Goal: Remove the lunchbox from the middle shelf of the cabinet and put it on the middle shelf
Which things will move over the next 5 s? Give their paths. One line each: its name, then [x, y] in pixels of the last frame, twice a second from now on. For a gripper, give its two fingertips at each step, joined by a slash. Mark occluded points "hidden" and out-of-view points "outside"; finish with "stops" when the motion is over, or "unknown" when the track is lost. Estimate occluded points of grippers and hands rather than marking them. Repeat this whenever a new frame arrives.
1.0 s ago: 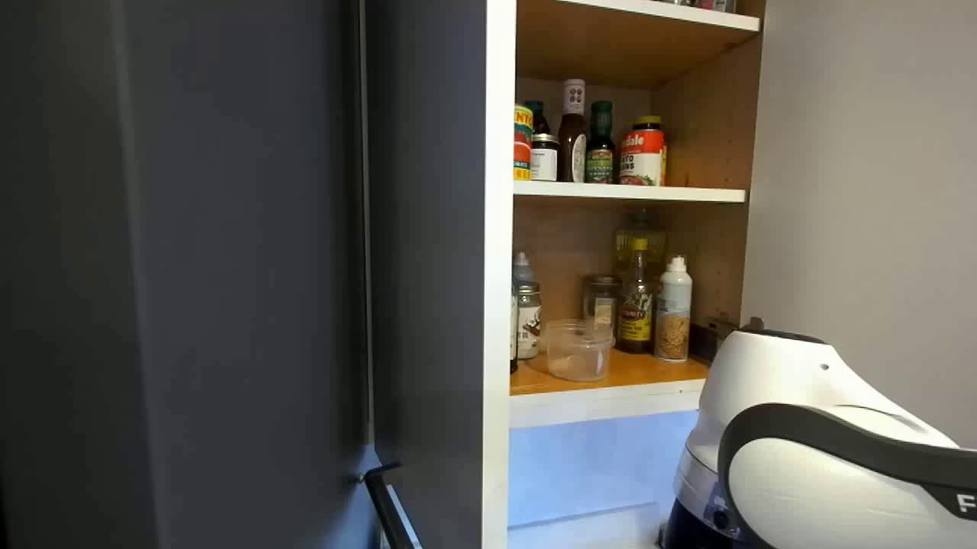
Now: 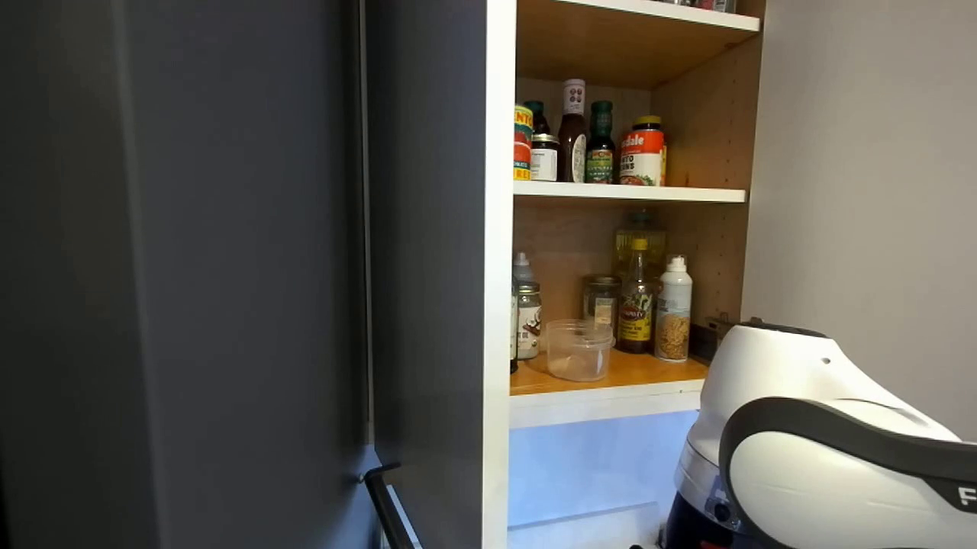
clear plastic lunchbox: [579, 349] [579, 349] [579, 349] [579, 349] [579, 349] [579, 349] [579, 349] [579, 349] [583, 349] [589, 331] [601, 328]
gripper: outside outside [709, 501]/[634, 488] [689, 443]/[622, 421] [679, 377]/[622, 346] [663, 361]/[611, 327] [642, 357]/[595, 324] [637, 360]/[593, 330] [622, 356]/[602, 342] [616, 350]/[611, 347] [634, 343]/[628, 340]

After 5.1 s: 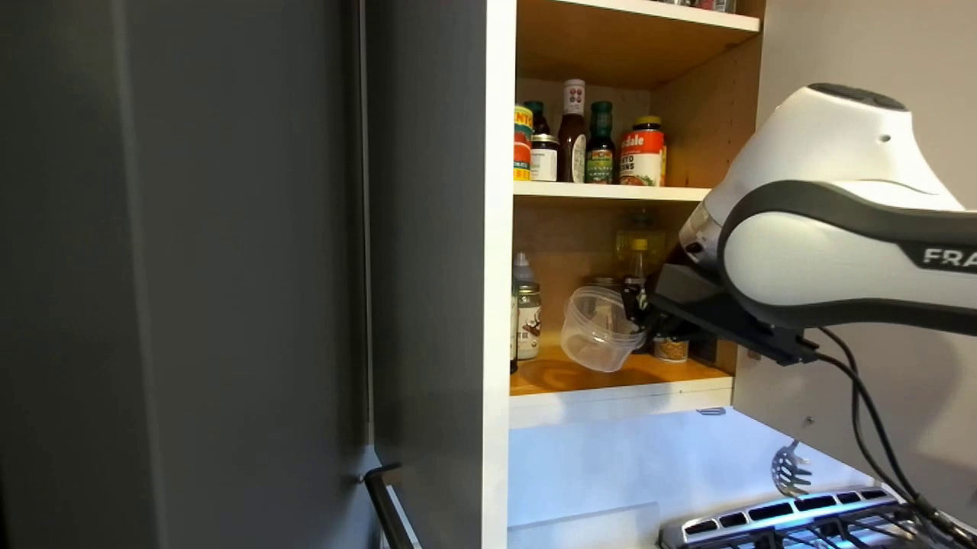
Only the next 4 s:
clear plastic lunchbox: [603, 328] [616, 286] [629, 243] [638, 201] [638, 159] [641, 147] [644, 136] [636, 144] [622, 146]
gripper: [639, 344]/[633, 341] [674, 345]/[666, 342] [673, 298]/[666, 296] [686, 207]/[679, 204] [683, 182]/[677, 179] [682, 159]/[677, 155] [681, 156]/[676, 152] [674, 166]/[668, 162] [656, 168]/[650, 163]

